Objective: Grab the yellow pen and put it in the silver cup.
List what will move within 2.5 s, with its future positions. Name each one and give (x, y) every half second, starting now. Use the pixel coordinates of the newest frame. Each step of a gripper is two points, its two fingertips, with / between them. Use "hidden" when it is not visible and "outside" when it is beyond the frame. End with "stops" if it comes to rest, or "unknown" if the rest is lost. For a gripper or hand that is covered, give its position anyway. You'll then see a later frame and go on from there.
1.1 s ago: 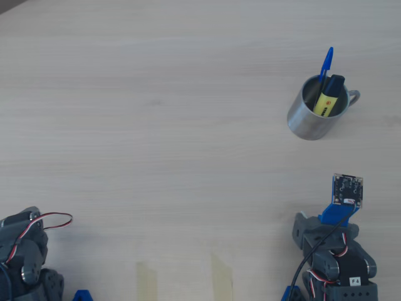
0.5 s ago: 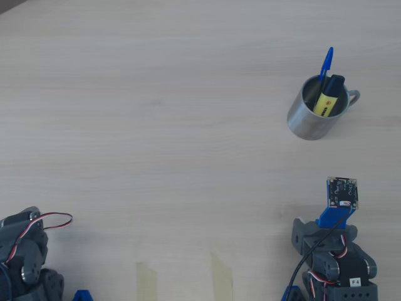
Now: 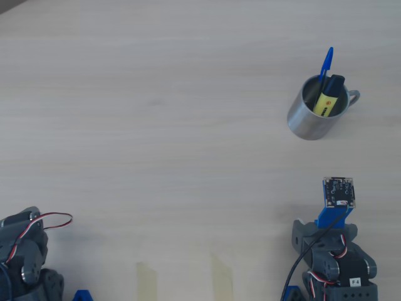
gripper: (301, 214)/(326, 238) (301, 213)/(315, 227) (303, 214)/(315, 227) (305, 214)/(310, 219) (305, 214)/(305, 214) (306, 214)/(306, 214)

